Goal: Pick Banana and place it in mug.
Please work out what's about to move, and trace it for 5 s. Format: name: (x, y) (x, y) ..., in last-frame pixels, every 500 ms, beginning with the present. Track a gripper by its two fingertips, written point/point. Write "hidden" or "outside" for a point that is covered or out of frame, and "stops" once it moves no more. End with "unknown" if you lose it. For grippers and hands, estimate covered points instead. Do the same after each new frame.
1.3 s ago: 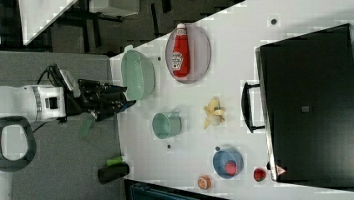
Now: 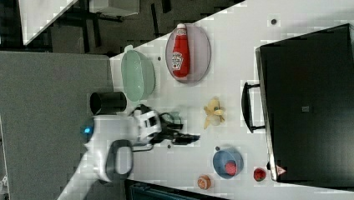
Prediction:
peeled plush banana: (214, 114) (214, 115) (214, 116) (204, 114) (190, 112) (163, 117) (135, 124) (126, 127) (142, 127) (156, 126) (163, 125)
black robot gripper: (200, 137)/(183, 126) (212, 132)/(198, 123) (224, 126)/(213, 121) (215, 122)/(206, 118) (199, 119)/(191, 116) (172, 125)/(165, 121) (144, 132)/(136, 128) (134, 135)/(127, 131) (148, 134)/(142, 129) (160, 135)/(154, 127) (161, 133)/(152, 122)

